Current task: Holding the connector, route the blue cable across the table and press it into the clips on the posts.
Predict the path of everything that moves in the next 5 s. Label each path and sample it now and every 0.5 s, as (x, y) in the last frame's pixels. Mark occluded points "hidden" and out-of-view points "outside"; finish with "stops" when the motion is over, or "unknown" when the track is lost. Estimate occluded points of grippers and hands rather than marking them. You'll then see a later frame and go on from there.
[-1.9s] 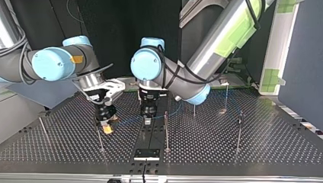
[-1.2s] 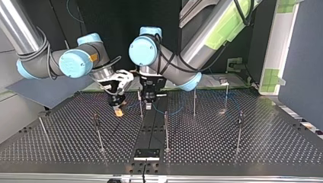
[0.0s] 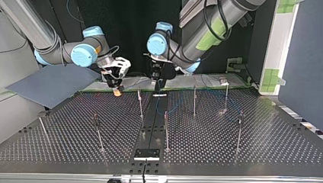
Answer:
blue cable: (185, 94) (184, 94) (183, 95) (182, 96) (180, 97) (180, 97) (178, 98) (177, 99) stops
small cable connector: (120, 92) (118, 92) (115, 92) (112, 93) (108, 97) (107, 98) (107, 99) (106, 99) (103, 99) (100, 98) (99, 98)
robot's left gripper: (153, 84) (147, 91) (147, 91) (150, 96) (152, 103) (152, 98) (148, 95) (142, 87) (126, 81) (120, 85) (124, 89)
robot's right gripper: (119, 90) (119, 89) (117, 90) (113, 92) (108, 96) (107, 97) (107, 98) (106, 98) (103, 98) (99, 96) (99, 96)

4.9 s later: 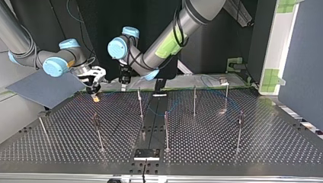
blue cable: (175, 98) (175, 98) (175, 99) (175, 98) (175, 98) (173, 99) (171, 99) (169, 100) (168, 101) stops
small cable connector: (98, 98) (100, 98) (101, 98) (101, 98) (101, 98) (92, 104) (82, 111) (69, 118) stops
robot's left gripper: (124, 88) (122, 93) (125, 93) (124, 91) (123, 93) (122, 98) (114, 101) (109, 102) (116, 114) (117, 124) (121, 127)
robot's right gripper: (99, 96) (101, 96) (101, 96) (101, 96) (102, 96) (99, 101) (84, 111) (70, 118) (70, 119) (72, 118) (69, 120)

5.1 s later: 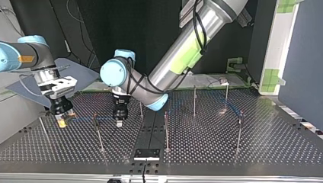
robot's left gripper: (119, 125) (116, 119) (113, 113) (103, 101) (107, 106) (115, 107) (124, 99) (136, 94) (140, 78) (147, 66) (163, 71)

